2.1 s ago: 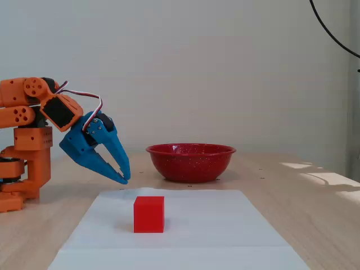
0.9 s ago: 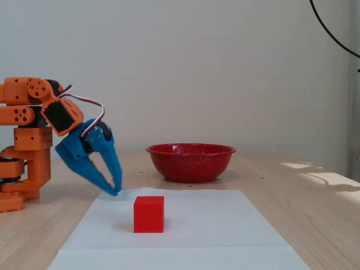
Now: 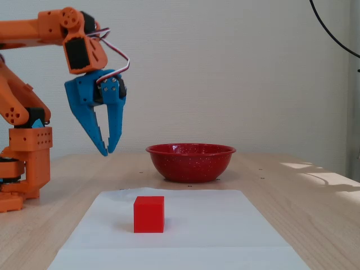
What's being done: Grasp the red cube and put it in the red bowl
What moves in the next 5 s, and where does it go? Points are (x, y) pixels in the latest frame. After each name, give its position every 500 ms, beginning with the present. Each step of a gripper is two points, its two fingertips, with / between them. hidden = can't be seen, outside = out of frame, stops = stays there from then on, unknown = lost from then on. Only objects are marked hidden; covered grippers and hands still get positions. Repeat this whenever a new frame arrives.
red cube: (149, 214) (149, 214) (149, 214) (149, 214) (149, 214) (149, 214) (150, 214) (153, 208) (148, 175) (173, 131) (184, 103)
blue gripper: (106, 156)/(110, 152) (109, 147)/(115, 146) (118, 157)/(161, 161) (124, 180)/(186, 178) (121, 200)/(193, 195) (124, 220)/(200, 211) (129, 228)/(196, 220) (136, 220)/(170, 221) (130, 185)/(165, 190) (159, 142)/(191, 141) (173, 115)/(198, 109)

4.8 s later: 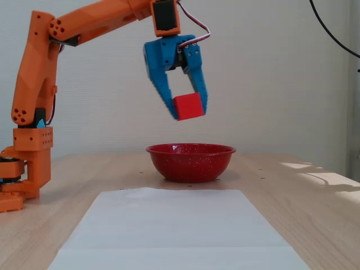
red cube: (188, 106) (177, 98) (185, 117) hidden hidden hidden hidden hidden hidden hidden hidden
blue gripper: (177, 119)/(205, 114) (168, 109)/(188, 102) (178, 128)/(195, 119) (170, 143)/(197, 132) (162, 128)/(165, 125) (158, 106)/(162, 103) (150, 107)/(152, 102) (152, 148)/(154, 143) (154, 152)/(154, 147) (145, 163)/(145, 158) (135, 174)/(137, 169)

